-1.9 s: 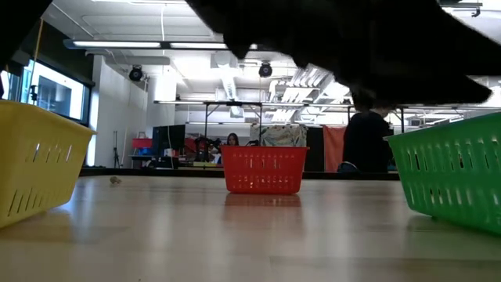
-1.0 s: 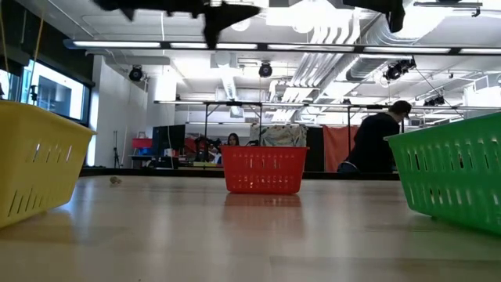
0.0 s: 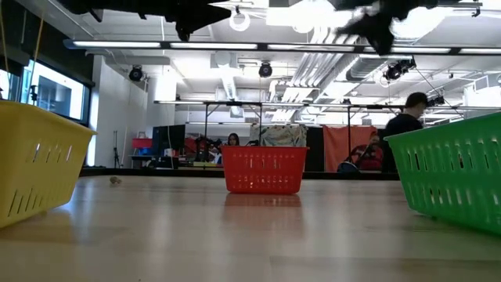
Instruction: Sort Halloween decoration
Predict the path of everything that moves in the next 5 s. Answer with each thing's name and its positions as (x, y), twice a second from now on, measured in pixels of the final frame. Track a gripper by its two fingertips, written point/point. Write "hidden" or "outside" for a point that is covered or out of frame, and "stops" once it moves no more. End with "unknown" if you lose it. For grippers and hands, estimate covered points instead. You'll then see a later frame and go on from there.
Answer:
robot's left gripper: (231, 13)/outside (231, 17)/(232, 3) (230, 22)/(231, 7) (229, 28)/(230, 14) (229, 28)/(230, 14) (229, 28)/(230, 14) (229, 29)/(230, 15) (229, 29)/(230, 15) (228, 32)/(230, 18) (233, 2)/outside outside
robot's right gripper: (332, 16)/(332, 34) (434, 143)/(449, 148) (419, 183)/(438, 184) (422, 193)/(442, 193) (428, 193)/(434, 193) (431, 194)/(436, 194) (431, 194)/(436, 194) (428, 191)/(433, 191) (363, 136)/(366, 139) outside outside

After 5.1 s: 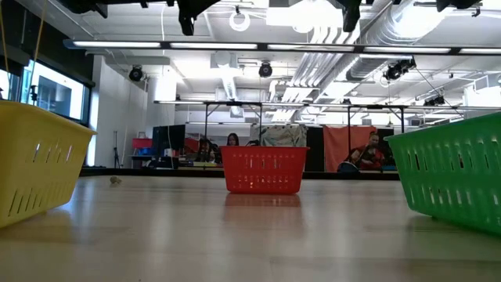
robot's left gripper: outside outside outside outside outside outside (231, 20)/(233, 2) (123, 131)/(131, 131) (110, 170)/(113, 172) (115, 183)/(116, 185) (114, 185)/(114, 185)
robot's right gripper: outside outside outside outside (479, 48)/(472, 96) outside outside outside outside/(288, 2) outside/(289, 4) outside/(289, 7)

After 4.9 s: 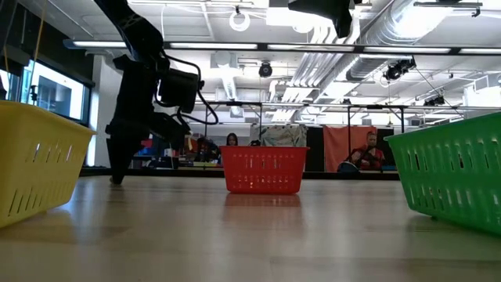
small beige skull decoration: (115, 180) (114, 180) hidden hidden hidden hidden hidden (498, 104) hidden hidden hidden
robot's left gripper: (114, 184)/(114, 185) (115, 183)/(115, 183) (155, 142)/(156, 141) (229, 12)/(229, 9) outside outside outside outside outside (328, 49)/(332, 33) (243, 10)/outside
robot's right gripper: outside/(289, 7) outside/(290, 9) outside/(290, 9) outside outside outside outside outside outside outside outside

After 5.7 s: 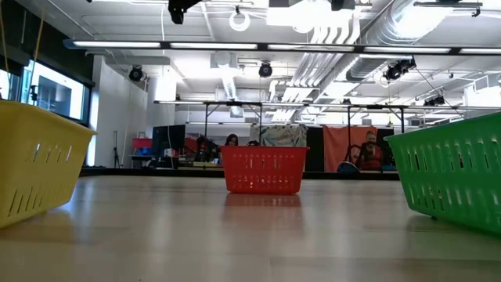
robot's left gripper: outside outside outside outside outside outside (222, 2)/outside stops
robot's right gripper: outside (331, 56)/(337, 69) (424, 161)/(439, 163) (432, 186)/(450, 188) (436, 192)/(449, 193) (435, 192)/(440, 192) (418, 178)/(420, 178) (344, 97)/(345, 97) outside outside outside

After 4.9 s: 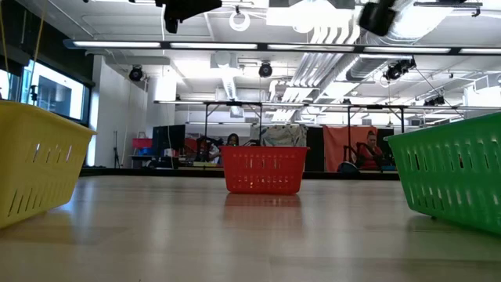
robot's left gripper: (222, 3)/outside (221, 11)/outside (221, 11)/outside (221, 12)/outside (222, 10)/outside (223, 2)/outside outside (222, 10)/outside (135, 103)/(135, 88) (67, 163)/(71, 163) (56, 180)/(54, 184)
robot's right gripper: outside outside (493, 119)/(495, 122) outside outside/(441, 26) outside outside/(283, 8) outside/(283, 8) (284, 3)/(283, 17) (285, 15)/(285, 28) (285, 21)/(285, 33)

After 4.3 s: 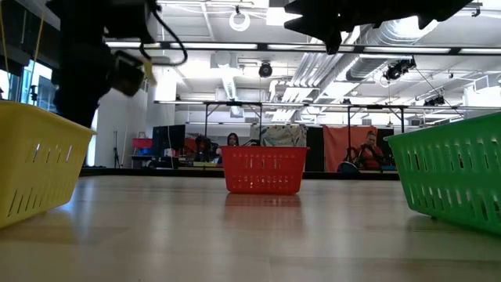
small gray decoration: hidden hidden hidden hidden (81, 172) (130, 119) (182, 66) hidden hidden hidden (340, 15)
robot's left gripper: (79, 143)/(85, 138) (56, 177)/(56, 180) (53, 187)/(51, 192) (56, 191)/(55, 192) (70, 176)/(70, 176) (127, 124)/(127, 124) (200, 57)/(200, 57) (225, 12)/(225, 11) (228, 1)/(228, 1) (251, 5)/(251, 5) (348, 22)/(348, 22)
robot's right gripper: (284, 13)/(284, 26) (285, 21)/(285, 33) (285, 21)/(285, 33) (285, 21)/(285, 33) (285, 21)/(285, 33) (285, 18)/(285, 30) outside/(283, 2) outside/(283, 2) outside/(283, 2) outside outside

